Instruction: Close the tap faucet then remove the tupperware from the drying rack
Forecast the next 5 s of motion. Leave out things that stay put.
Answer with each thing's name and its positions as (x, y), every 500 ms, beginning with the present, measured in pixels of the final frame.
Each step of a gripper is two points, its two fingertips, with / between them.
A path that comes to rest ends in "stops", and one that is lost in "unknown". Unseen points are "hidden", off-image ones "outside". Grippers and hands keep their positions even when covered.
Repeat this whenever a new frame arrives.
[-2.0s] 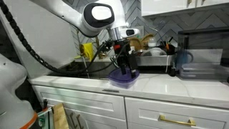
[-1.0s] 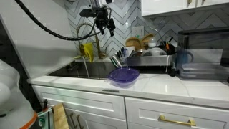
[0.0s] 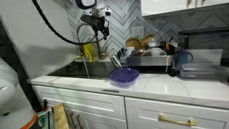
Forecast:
gripper: (105, 40)/(97, 36) (103, 40)/(96, 35) (105, 44)/(98, 37) (106, 45)/(100, 40) (106, 46)/(99, 41) (106, 47)/(99, 42) (107, 47)/(100, 43) (106, 48)/(100, 44) (106, 47)/(99, 43) (104, 48)/(98, 44) (105, 44)/(99, 40)

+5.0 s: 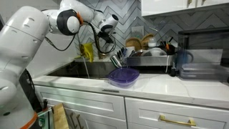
gripper: (105, 44)/(99, 40) (107, 44)/(101, 40) (106, 47)/(99, 43) (106, 48)/(100, 44) (107, 48)/(100, 44) (106, 48)/(100, 44) (105, 48)/(98, 43) (104, 46)/(97, 42) (107, 38)/(98, 36) (106, 36)/(96, 34) (106, 38)/(95, 37)

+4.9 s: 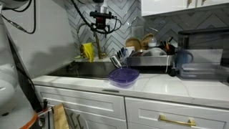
gripper: (106, 38)/(95, 37) (105, 39)/(93, 39) (107, 37)/(96, 38) (108, 30)/(96, 35) (105, 32)/(95, 38) (107, 38)/(95, 43) (108, 56)/(94, 57) (107, 65)/(93, 66) (111, 69)/(97, 70) (113, 75)/(101, 75) (117, 74)/(106, 74)

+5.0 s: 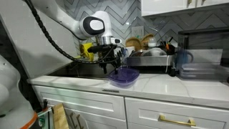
purple tupperware lid: (124, 75) (124, 75) (126, 74) (128, 73) (131, 72) (138, 69) (144, 66) (148, 68) (159, 76) (162, 80) (164, 84)
gripper: (117, 74)/(106, 74) (116, 74)/(110, 74) (114, 74)/(112, 74) (115, 74)/(114, 74) (117, 71)/(116, 71) (124, 66)/(123, 67) (128, 67)/(127, 67) (131, 68)/(130, 68) (142, 75)/(141, 75) (147, 80)/(146, 79) (148, 81)/(146, 81)

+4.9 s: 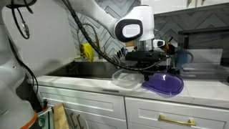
clear plastic tupperware container: (127, 78) (127, 78) (127, 78) (127, 78) (127, 78) (125, 77) (124, 76) (119, 65) (114, 55) (110, 47) (105, 39)
gripper: (147, 81)/(146, 80) (156, 79)/(147, 78) (162, 77)/(146, 73) (157, 79)/(141, 74) (146, 81)/(136, 77) (139, 81)/(137, 80) (138, 78)/(137, 78) (134, 65)/(133, 65) (126, 44)/(125, 44) (123, 41)/(122, 41) (117, 33)/(117, 34)

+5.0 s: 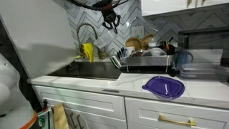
clear plastic tupperware container: (105, 39) (104, 35) (104, 31) (104, 30) (106, 30) (106, 29) (104, 25) (103, 19) (104, 19) (104, 24) (104, 30)
gripper: (117, 33)/(117, 34) (113, 24)/(112, 25) (110, 21)/(110, 21) (111, 20)/(110, 21) (112, 20)/(111, 20) (111, 18)/(110, 19) (108, 14)/(107, 15) (106, 6)/(105, 6) (105, 5)/(104, 6) (108, 18)/(107, 18) (108, 21)/(108, 21)

